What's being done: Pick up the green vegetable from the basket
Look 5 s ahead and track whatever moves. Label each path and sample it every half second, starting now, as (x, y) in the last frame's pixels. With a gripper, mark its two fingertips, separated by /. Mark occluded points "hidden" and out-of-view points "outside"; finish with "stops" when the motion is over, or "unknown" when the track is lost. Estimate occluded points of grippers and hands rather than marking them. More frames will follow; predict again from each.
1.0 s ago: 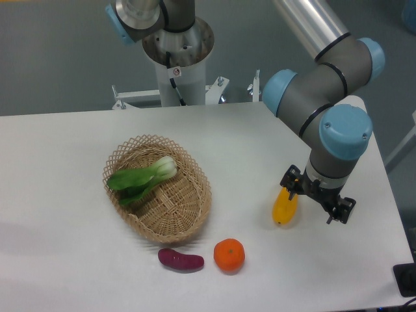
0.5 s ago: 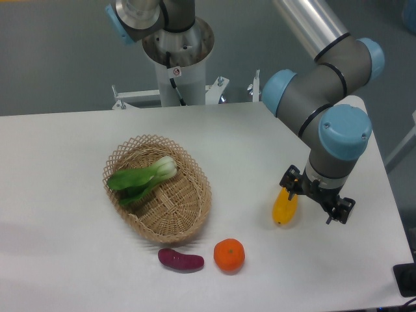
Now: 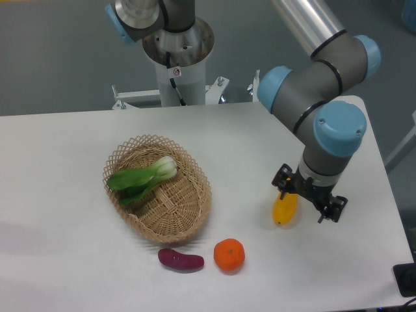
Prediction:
green bok choy: (142, 180) (142, 180) (142, 180) (142, 180) (142, 180) (142, 180) (140, 181) (154, 190) (214, 207) (247, 211) (280, 215)
gripper: (320, 219)/(285, 198) (269, 215)/(237, 192) (215, 187)/(188, 164) (173, 186)/(151, 160) (167, 187)/(146, 162) (162, 186)/(144, 163) (153, 178)/(150, 174) (161, 187)/(159, 185) (222, 201)/(218, 199) (273, 210)/(268, 208) (299, 212)/(294, 209)

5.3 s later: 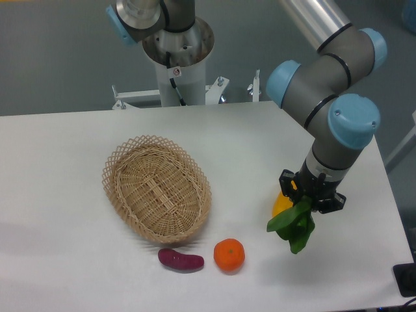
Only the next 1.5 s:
green bok choy: (298, 217) (301, 217) (304, 216) (307, 216)
gripper: (303, 210)/(296, 207) (307, 210)/(305, 209) (305, 209)/(303, 208) (310, 206)/(307, 205)

